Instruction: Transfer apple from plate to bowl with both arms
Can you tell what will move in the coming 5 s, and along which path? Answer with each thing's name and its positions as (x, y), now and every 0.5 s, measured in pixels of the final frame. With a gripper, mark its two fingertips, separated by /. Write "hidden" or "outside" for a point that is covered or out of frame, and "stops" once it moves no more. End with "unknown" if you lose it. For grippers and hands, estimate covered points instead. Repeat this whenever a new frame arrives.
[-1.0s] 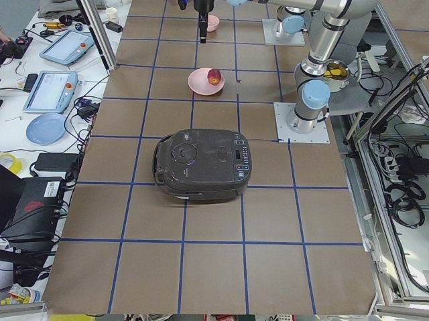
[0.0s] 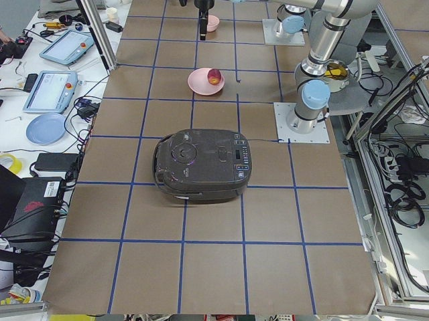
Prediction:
red apple: (214, 77) (214, 77) (214, 77) (214, 77) (214, 77) (210, 70) (205, 63) (203, 54) (201, 46) (200, 40) (200, 40)
left gripper: (203, 40)/(203, 37) (206, 45)/(206, 41) (209, 53)/(209, 49) (214, 71)/(213, 65) (216, 79)/(215, 73) (211, 73)/(210, 67) (206, 66)/(206, 60) (205, 58)/(204, 52) (204, 50)/(203, 43) (204, 44)/(202, 37) (204, 44)/(202, 37)

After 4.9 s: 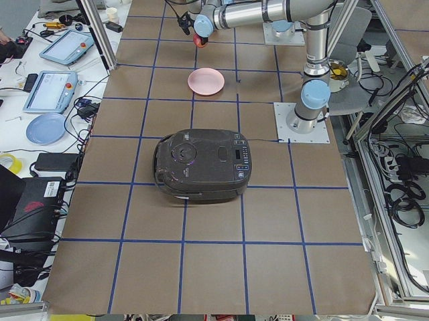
red apple: (200, 40) (200, 39) (200, 39) (199, 38) (201, 39) (205, 41) (210, 43) (210, 46) stops
left gripper: (204, 44)/(202, 37) (203, 43)/(202, 37) (203, 43)/(202, 36) (203, 42)/(201, 36) (204, 43)/(203, 36) (209, 44)/(207, 38) (213, 45)/(212, 39) (214, 44)/(212, 39) (209, 39)/(208, 34) (207, 36)/(208, 31) (206, 36)/(208, 32)
right gripper: (210, 19)/(210, 17) (210, 28)/(210, 25) (210, 36)/(210, 33) (210, 44)/(210, 40) (210, 40)/(210, 37) outside outside outside outside outside outside

